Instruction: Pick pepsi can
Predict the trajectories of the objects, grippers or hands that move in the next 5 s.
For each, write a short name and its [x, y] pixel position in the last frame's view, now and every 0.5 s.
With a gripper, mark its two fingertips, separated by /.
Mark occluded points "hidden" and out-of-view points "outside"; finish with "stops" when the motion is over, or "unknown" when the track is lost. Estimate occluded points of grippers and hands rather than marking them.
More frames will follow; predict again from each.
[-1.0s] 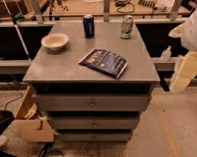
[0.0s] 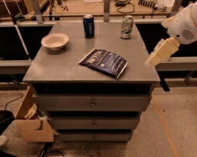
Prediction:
white robot gripper with yellow fingers: [148, 64]/[163, 24] [124, 53]/[146, 24] [112, 45]/[135, 18] [106, 43]/[131, 18] [91, 38]/[118, 17] [81, 31]/[108, 14] [76, 27]/[103, 13] [74, 26]/[100, 14] [74, 27]/[98, 16] [76, 29]/[97, 19] [77, 29]/[95, 21]

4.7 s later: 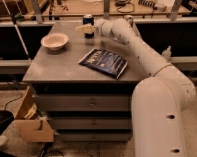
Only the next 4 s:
blue Pepsi can: [89, 27] [88, 27] [88, 26] [88, 26] [87, 26] [87, 26] [93, 21] [101, 14] [108, 8]
white robot gripper with yellow fingers: [77, 29]/[97, 21] [78, 28]/[94, 21] [79, 27]/[91, 22] [80, 26]/[89, 23] [80, 26]/[88, 23] [80, 26]/[88, 22] [85, 22]/[94, 18] [93, 15]/[102, 11] [99, 8]/[109, 4]

